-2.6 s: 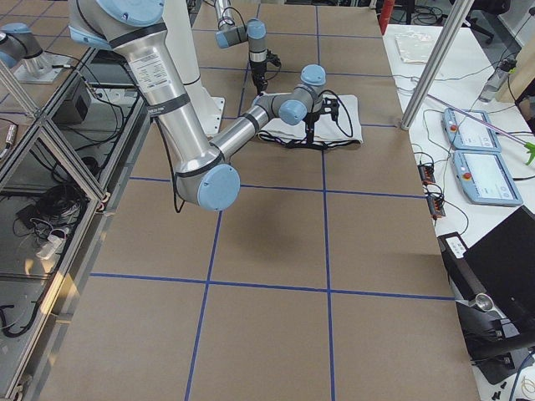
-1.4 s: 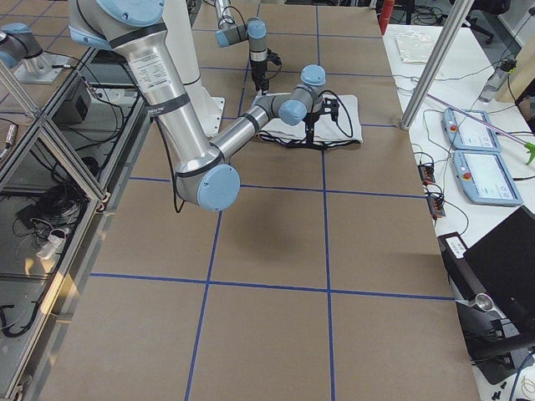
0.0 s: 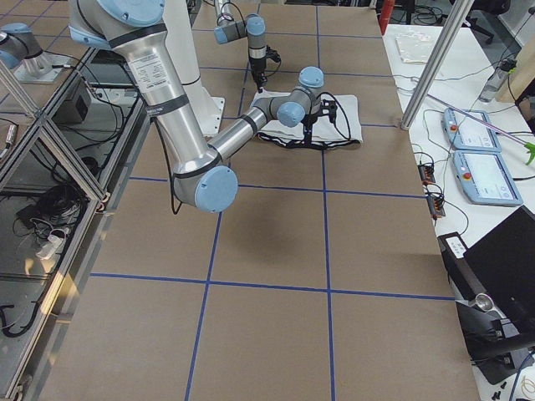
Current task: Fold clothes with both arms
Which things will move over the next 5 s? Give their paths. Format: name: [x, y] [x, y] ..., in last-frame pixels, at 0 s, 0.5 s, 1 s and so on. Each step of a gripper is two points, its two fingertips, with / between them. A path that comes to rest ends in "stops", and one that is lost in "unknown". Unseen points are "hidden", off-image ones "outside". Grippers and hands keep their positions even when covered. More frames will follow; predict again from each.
grey shirt with black stripes: [307, 119] [304, 119] [303, 119] [303, 119] [303, 119] [303, 119] [303, 119] [304, 119] [300, 117] [292, 115] [284, 113]
robot's left gripper: [260, 93]/[260, 93] [257, 89]/[258, 89] [257, 88]/[257, 89] [257, 88]/[257, 89] [257, 88]/[257, 89] [257, 88]/[257, 89] [257, 88]/[257, 89] [257, 88]/[257, 89] [257, 88]/[257, 89] [256, 86]/[256, 86] [239, 79]/[239, 80]
robot's right gripper: [306, 128]/[306, 145] [290, 121]/[286, 137] [272, 115]/[263, 129] [259, 120]/[248, 133] [257, 126]/[247, 137] [259, 126]/[249, 138] [259, 127]/[249, 138] [257, 130]/[251, 136] [256, 132]/[255, 132] [255, 123]/[255, 124] [245, 117]/[245, 117]

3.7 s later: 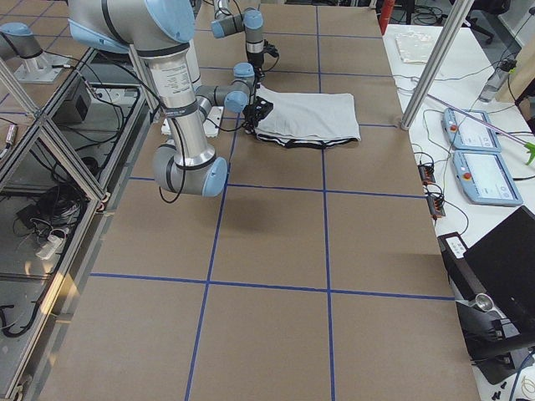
grey shirt with black stripes: [304, 119] [296, 116] [288, 114] [280, 112] [278, 111] [277, 111] [277, 110] [278, 109] [280, 109] stops
robot's left gripper: [257, 88]/[257, 89] [257, 88]/[257, 88] [250, 84]/[251, 84] [229, 74]/[229, 74] [219, 68]/[220, 68] [234, 63]/[234, 64] [250, 57]/[251, 57] [257, 61]/[257, 61] [268, 65]/[269, 65] [279, 68]/[280, 68] [289, 71]/[290, 71]
robot's right gripper: [256, 131]/[253, 135] [256, 129]/[255, 129] [252, 121]/[252, 121] [236, 112]/[236, 112] [223, 99]/[223, 99] [235, 96]/[234, 97] [255, 93]/[255, 93] [272, 94]/[272, 94] [281, 100]/[281, 101] [289, 103]/[289, 103] [293, 106]/[293, 107]

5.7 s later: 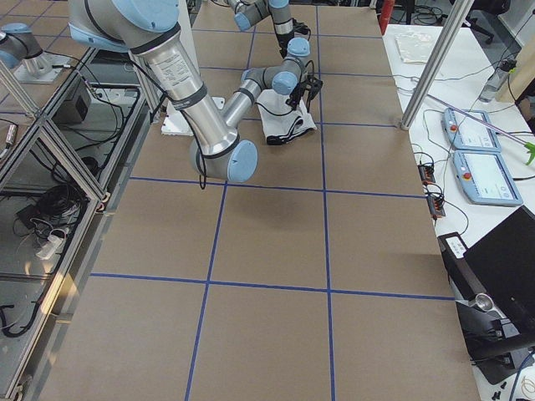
robot's left gripper: [292, 72]/[293, 72] [293, 66]/[301, 70] [298, 55]/[306, 61] [299, 48]/[306, 54] [302, 44]/[308, 50] [305, 39]/[312, 45] [308, 34]/[314, 41] [308, 33]/[314, 40] [313, 18]/[315, 25] outside/[314, 1] outside
robot's right gripper: [296, 107]/[294, 109] [303, 100]/[294, 112] [297, 96]/[288, 110] [289, 95]/[285, 108] [290, 101]/[289, 112] [293, 104]/[292, 115] [309, 99]/[311, 111] [322, 95]/[324, 107] [337, 103]/[340, 117] [340, 141]/[347, 158] [326, 200]/[336, 222]

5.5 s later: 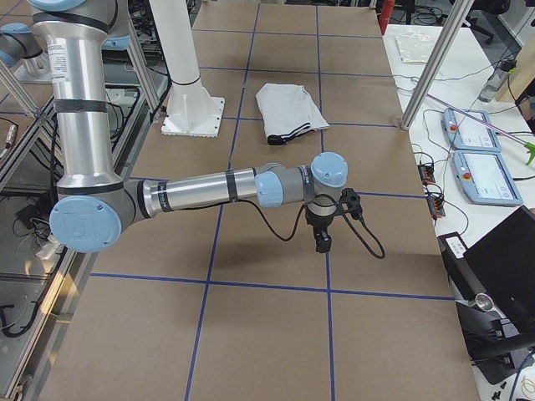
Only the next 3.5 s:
robot's right gripper: [310, 224]/[319, 250] [308, 232]/[313, 260] [300, 248]/[299, 278] [296, 258]/[296, 289] stops

